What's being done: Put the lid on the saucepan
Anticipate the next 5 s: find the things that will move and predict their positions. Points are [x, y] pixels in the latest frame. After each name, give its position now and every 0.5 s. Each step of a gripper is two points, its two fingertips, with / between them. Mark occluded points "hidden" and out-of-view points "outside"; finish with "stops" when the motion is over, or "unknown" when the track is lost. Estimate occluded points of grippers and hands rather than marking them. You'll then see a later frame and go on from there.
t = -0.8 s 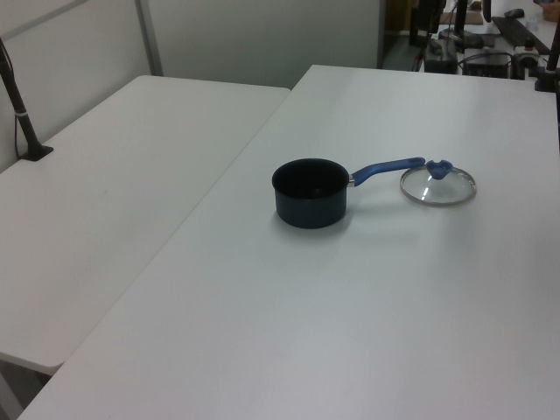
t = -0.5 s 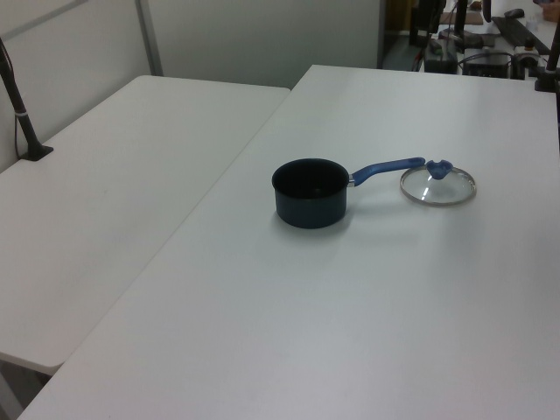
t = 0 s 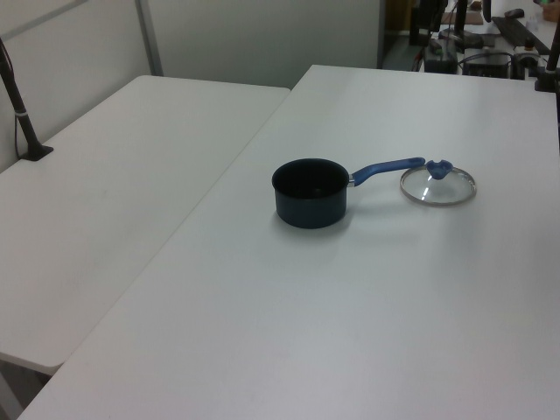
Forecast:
glass lid with blue knob: [438, 184] [438, 184] [438, 184] [438, 184] [439, 185] [442, 178] [447, 143] [432, 95] [371, 119] [326, 145] [308, 166]
gripper: [433, 33]/[422, 46] [443, 36]/[446, 52] [455, 98]/[460, 115] [449, 141]/[454, 159] [436, 163]/[441, 183] [437, 169]/[440, 181] [455, 128]/[460, 140] [436, 76]/[434, 87] [378, 103]/[365, 113] [335, 133]/[317, 141] [318, 154]/[298, 160]

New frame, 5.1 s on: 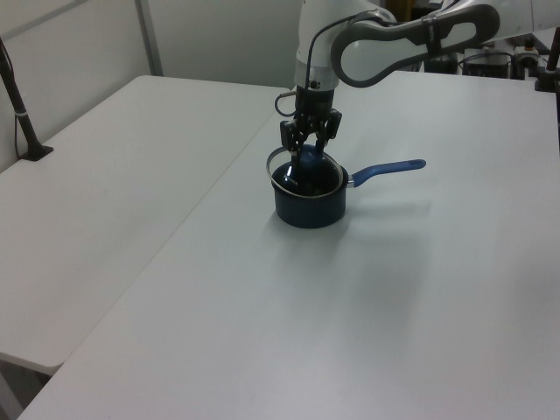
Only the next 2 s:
gripper: [318, 158]/[297, 164] [323, 162]/[293, 171] [329, 142]/[296, 151] [391, 77]/[360, 88] [437, 41]/[418, 56]

